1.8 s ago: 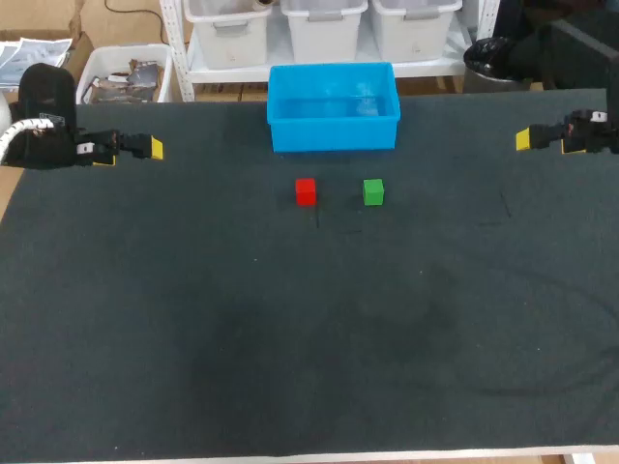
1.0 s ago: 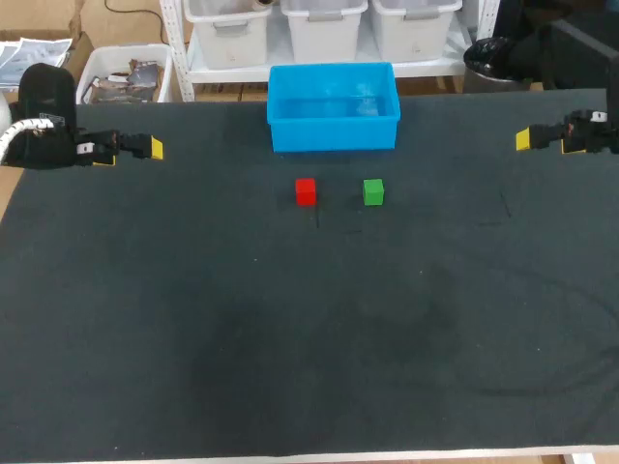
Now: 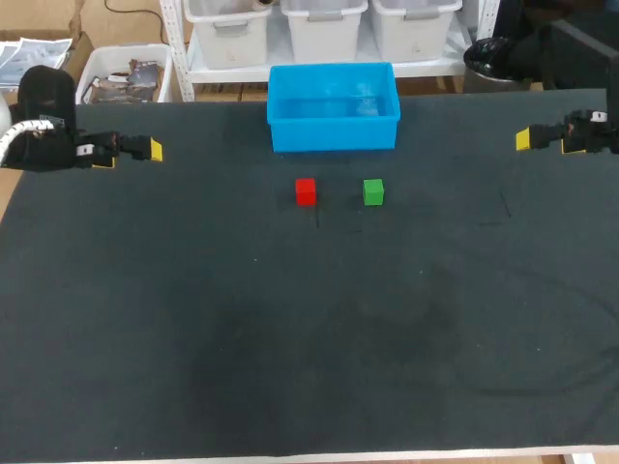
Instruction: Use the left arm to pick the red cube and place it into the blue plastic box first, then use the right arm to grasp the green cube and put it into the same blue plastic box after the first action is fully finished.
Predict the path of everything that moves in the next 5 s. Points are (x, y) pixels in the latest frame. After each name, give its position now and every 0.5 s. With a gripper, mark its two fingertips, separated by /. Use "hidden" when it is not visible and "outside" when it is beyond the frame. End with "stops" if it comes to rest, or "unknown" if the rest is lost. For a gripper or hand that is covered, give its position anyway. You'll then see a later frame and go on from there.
robot's left gripper: (111, 162)/(156, 155) (127, 157)/(176, 151) (157, 142)/(210, 133) (195, 129)/(253, 121) (228, 129)/(287, 125) (244, 129)/(304, 128) (256, 127)/(316, 128) (262, 130)/(322, 127) (261, 130)/(320, 127) (261, 130)/(320, 128) (265, 151)/(323, 146)

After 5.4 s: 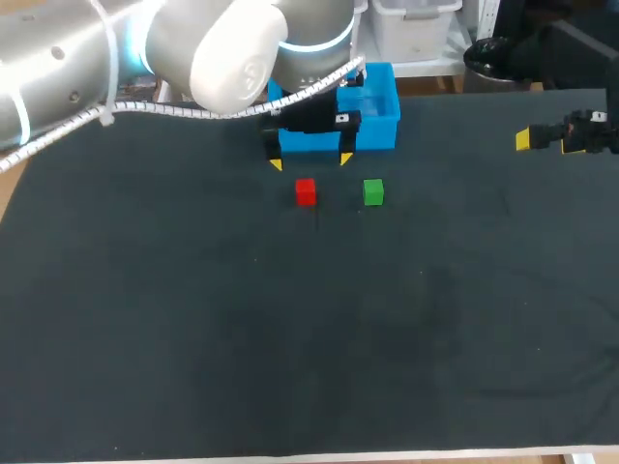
red cube: (306, 191) (306, 191) (306, 191) (306, 191) (306, 191) (306, 189) (309, 159) (309, 124) (304, 95) (308, 75) (312, 62)
robot's left gripper: (279, 165)/(336, 160) (273, 185)/(327, 178) (268, 198)/(321, 192) (277, 202)/(328, 197) (274, 203)/(325, 198) (288, 202)/(311, 200) (300, 167)/(318, 166) (297, 133)/(317, 132) (292, 106)/(311, 104) (299, 80)/(317, 76) (306, 71)/(323, 66)

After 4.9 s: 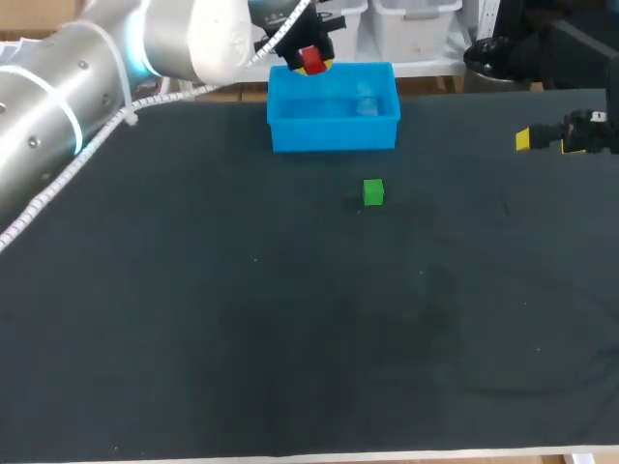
robot's left gripper: (305, 70)/(323, 66) (305, 76)/(321, 70) (302, 82)/(318, 76) (288, 84)/(333, 67) (287, 77)/(336, 66) (275, 81)/(326, 72) (270, 108)/(322, 107) (267, 127)/(321, 132) (263, 130)/(317, 136) (253, 133)/(303, 143) (234, 136)/(276, 151)

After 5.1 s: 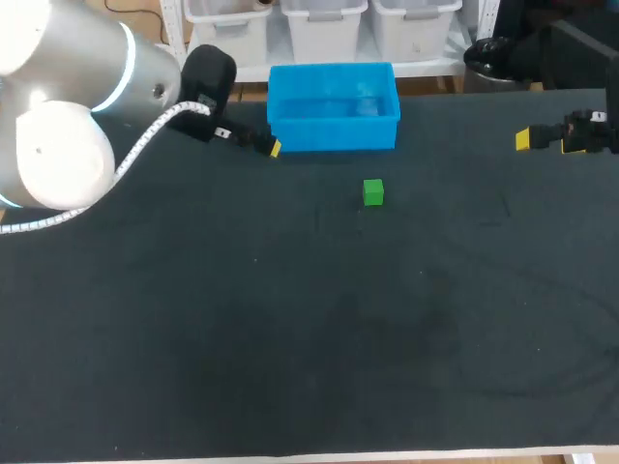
robot's left gripper: (233, 135)/(273, 151) (232, 140)/(262, 162) (234, 152)/(254, 176) stops
robot's right gripper: (519, 143)/(562, 147) (519, 143)/(562, 147) (519, 143)/(562, 147) (519, 143)/(562, 147) (519, 143)/(562, 147) (492, 140)/(536, 144) (438, 125)/(485, 125) (422, 111)/(471, 107) (407, 113)/(459, 107) (386, 116)/(440, 111) (357, 114)/(411, 111)

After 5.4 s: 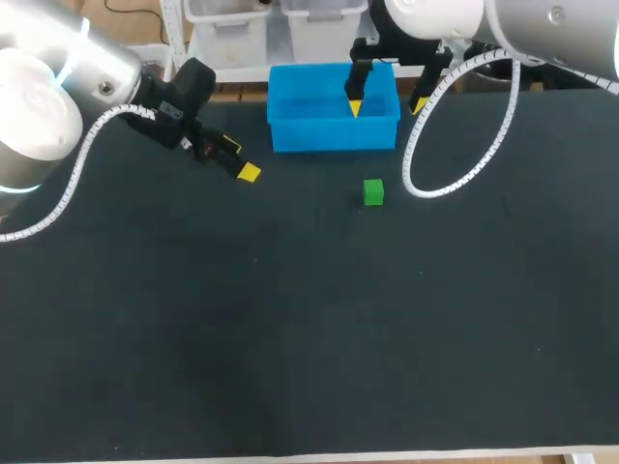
green cube: (373, 192) (373, 192) (373, 192) (373, 192) (373, 192) (373, 192) (373, 192) (373, 192) (373, 192) (375, 175) (377, 153)
robot's right gripper: (357, 113)/(411, 110) (361, 113)/(415, 110) (369, 124)/(425, 117) (350, 127)/(407, 121) (344, 144)/(399, 139) (349, 167)/(402, 161) (349, 179)/(400, 173) (346, 193)/(396, 188) (345, 196)/(396, 192) (362, 198)/(383, 197) (375, 181)/(394, 179)

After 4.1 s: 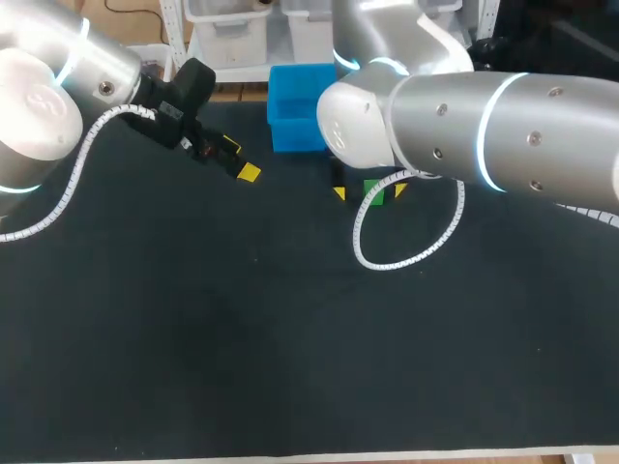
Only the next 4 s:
green cube: (373, 192) (376, 170) (378, 149) (380, 127) (379, 98) (376, 73) (371, 62) (363, 63) (363, 68)
robot's right gripper: (346, 197)/(396, 193) (364, 198)/(382, 197) (377, 171)/(396, 169) (371, 133)/(391, 130) (366, 107)/(386, 104) (364, 80)/(383, 77) (359, 68)/(376, 66) (349, 69)/(365, 66) (350, 74)/(365, 72)

